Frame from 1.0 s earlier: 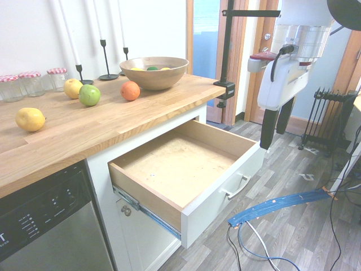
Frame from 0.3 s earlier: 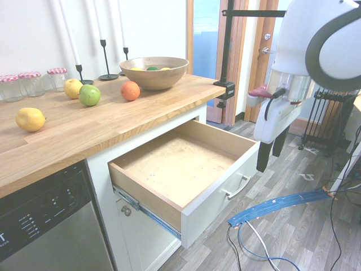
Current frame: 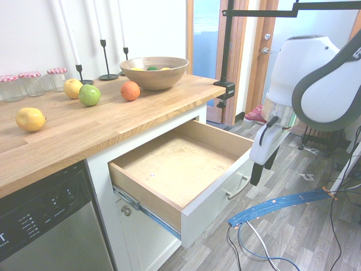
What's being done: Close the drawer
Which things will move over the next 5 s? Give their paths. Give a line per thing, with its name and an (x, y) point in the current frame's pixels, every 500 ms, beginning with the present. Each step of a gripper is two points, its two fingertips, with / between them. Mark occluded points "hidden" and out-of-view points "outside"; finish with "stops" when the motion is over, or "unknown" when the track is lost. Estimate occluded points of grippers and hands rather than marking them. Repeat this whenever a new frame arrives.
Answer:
white wooden drawer: (187, 177) (187, 177) (187, 177) (187, 177) (187, 177) (185, 176) (184, 176) (175, 170) (166, 164) (160, 160) (156, 157)
robot gripper: (254, 185)/(267, 169) (245, 200)/(259, 184) (240, 209)/(254, 194) (240, 208)/(252, 194) (241, 204)/(250, 196) (240, 201)/(246, 196) (239, 198)/(242, 196) (219, 188)/(222, 187) (199, 178)/(202, 177) (186, 172)/(188, 170) (175, 167)/(178, 166)

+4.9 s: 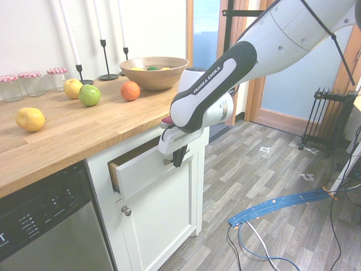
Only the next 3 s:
robot gripper: (176, 167)/(179, 165) (170, 168)/(173, 167) (180, 167)/(182, 166) (189, 167)/(192, 165) (198, 166)/(201, 165) (224, 165)/(227, 164) (252, 167)/(256, 165)

